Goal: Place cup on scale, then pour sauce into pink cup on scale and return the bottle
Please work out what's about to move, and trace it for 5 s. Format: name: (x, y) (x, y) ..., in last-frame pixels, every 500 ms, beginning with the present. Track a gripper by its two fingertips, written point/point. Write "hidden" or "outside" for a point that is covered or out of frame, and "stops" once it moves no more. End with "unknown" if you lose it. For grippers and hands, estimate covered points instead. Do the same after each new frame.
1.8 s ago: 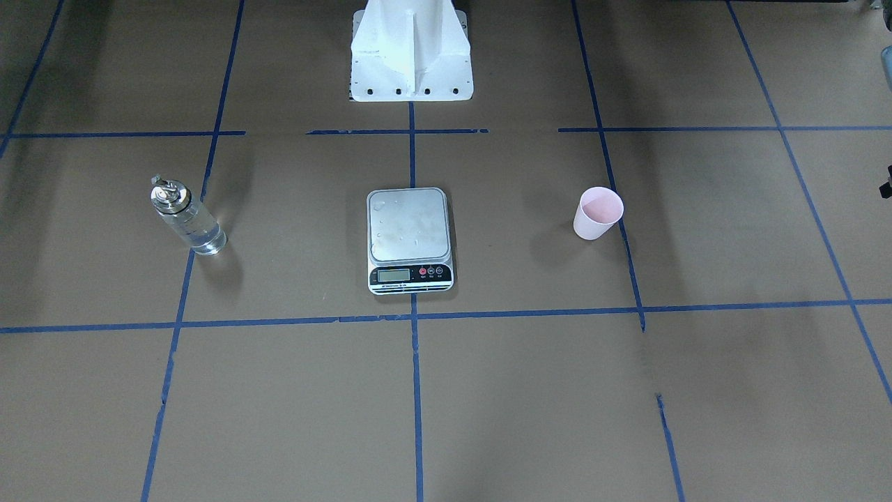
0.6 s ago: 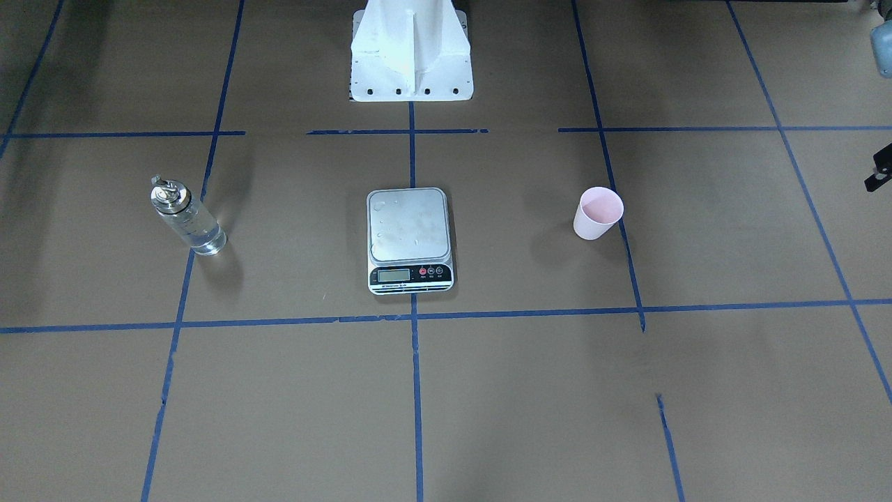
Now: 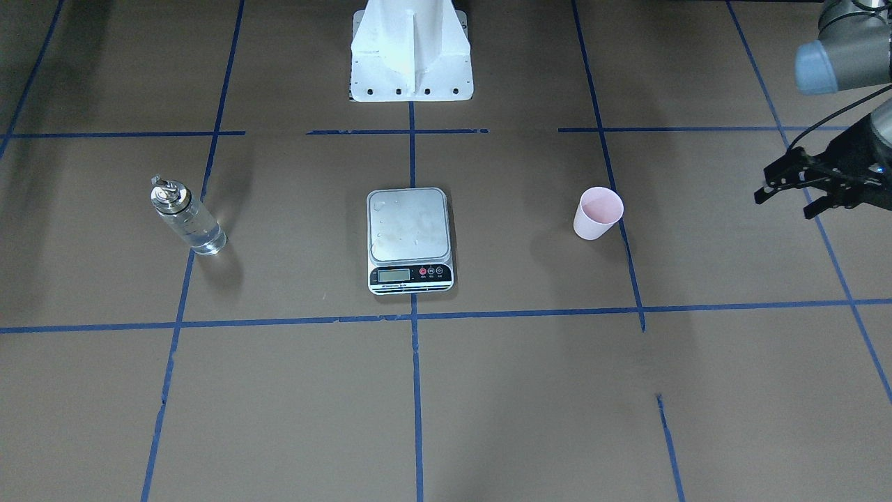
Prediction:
pink cup: (598, 213) (598, 213) (598, 213) (598, 213) (581, 212) (539, 209) (497, 205) (423, 211) (410, 212) (403, 212) (403, 212)
robot's left gripper: (804, 214)/(757, 200) (688, 220)/(645, 212) (649, 217)/(606, 211) (636, 214)/(599, 209) (621, 216)/(612, 215) (579, 209)/(578, 209) (472, 207)/(471, 207) (435, 208)/(433, 208) (427, 208)/(424, 208) (440, 191)/(407, 191) (455, 188)/(420, 186)
robot's right gripper: outside outside outside outside outside outside outside outside outside outside (85, 213)/(39, 238)

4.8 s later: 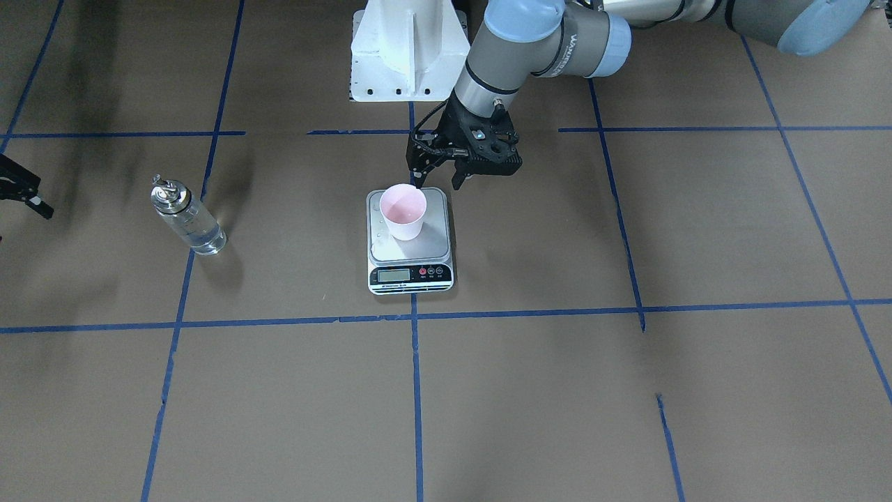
robot's left gripper: (452, 185)/(417, 183) (465, 198)/(430, 196) (500, 225)/(464, 224) (535, 240)/(497, 240) (605, 246)/(554, 244) (616, 245)/(565, 243) (616, 243)/(565, 241) (615, 240)/(564, 237) (616, 236)/(564, 234) (618, 229)/(566, 227) (618, 228)/(565, 226)
robot's right gripper: (49, 218)/(2, 243) (159, 191)/(117, 215) (215, 176)/(169, 193) (213, 181)/(164, 190) (219, 192)/(171, 199) (222, 214)/(174, 219) (222, 231)/(173, 234) (216, 234)/(166, 236) (214, 234)/(162, 236) (218, 235)/(169, 237) (211, 236)/(172, 239)

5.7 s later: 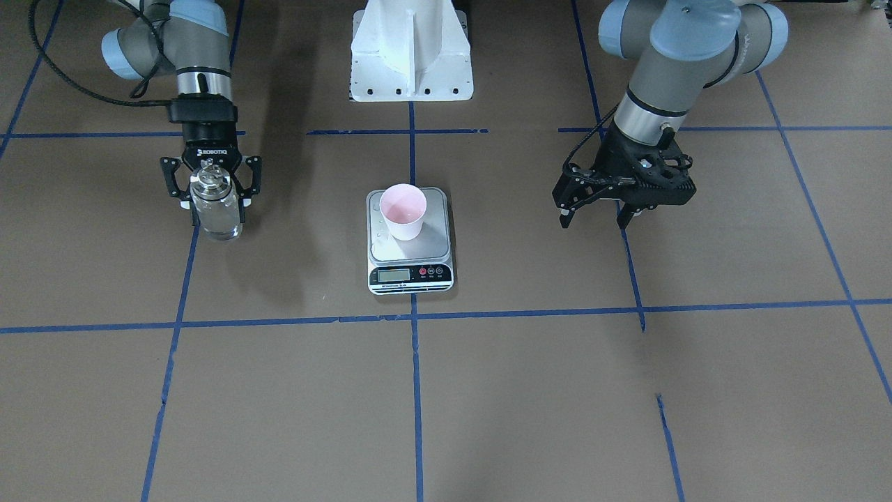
clear glass bottle with metal spout: (216, 202) (271, 200) (286, 200) (295, 201) (298, 202) stops
robot's right gripper: (240, 226)/(199, 229) (293, 226)/(251, 224) (287, 229)/(251, 223) (300, 227)/(271, 218) (309, 228)/(284, 219) (303, 230)/(286, 221) (300, 229)/(289, 220) (301, 226)/(294, 217) stops

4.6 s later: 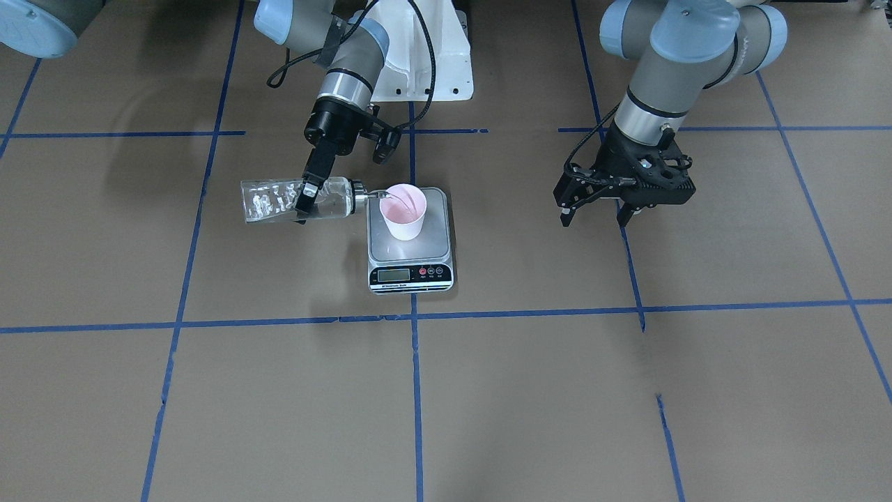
clear glass bottle with metal spout: (304, 199) (303, 199) (302, 199) (300, 198) (299, 197) (295, 196) (303, 195) (311, 195) (274, 198) (233, 199) (194, 198)
robot's right gripper: (297, 225)/(300, 217) (296, 225)/(300, 217) (295, 226)/(300, 217) (296, 225)/(299, 216) (294, 225)/(295, 215) (293, 223)/(286, 212) (301, 223)/(280, 210) (324, 222)/(291, 212) (305, 225)/(266, 215) (250, 227)/(210, 219) (196, 224)/(158, 219)

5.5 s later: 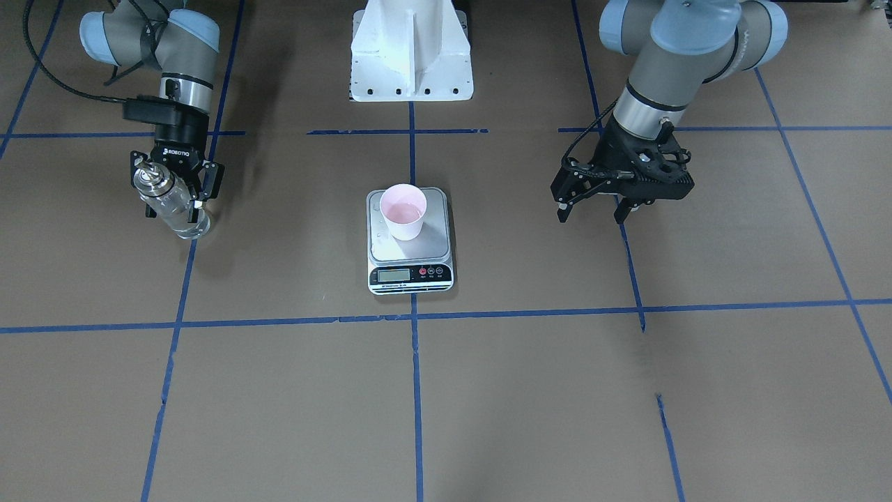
clear glass bottle with metal spout: (171, 199) (176, 199) (182, 199) (186, 199) stops
robot's right gripper: (190, 226)/(153, 220) (197, 225)/(162, 221) (201, 226)/(166, 221) (207, 225)/(171, 221) (216, 222)/(167, 215) (222, 214)/(172, 209) (223, 197)/(173, 193) (220, 177)/(170, 175) (189, 167)/(139, 166) (165, 169)/(115, 171) (111, 186)/(59, 192)

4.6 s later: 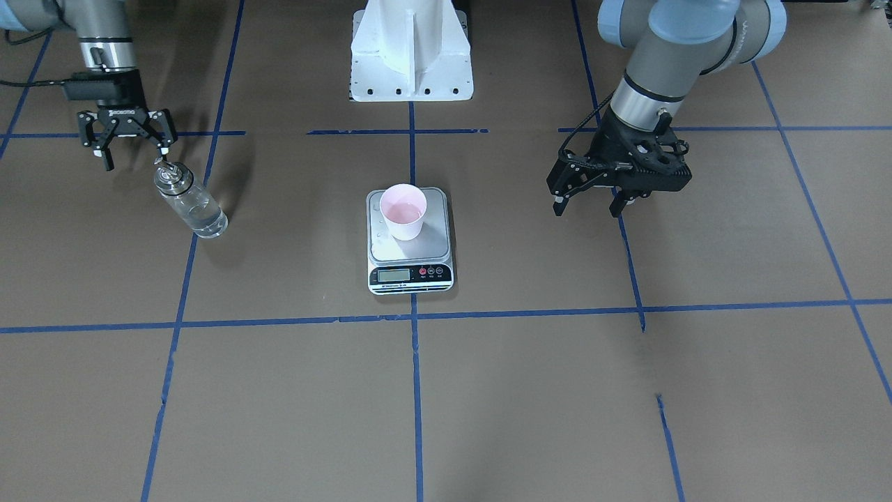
robot's left gripper: (611, 214)/(559, 212) (612, 215)/(560, 211) (653, 238)/(599, 229) (798, 273)/(737, 257) outside outside outside outside/(888, 213) outside/(887, 210) stops
robot's right gripper: (161, 170)/(111, 173) (100, 188)/(47, 194) outside outside outside outside outside outside outside outside outside

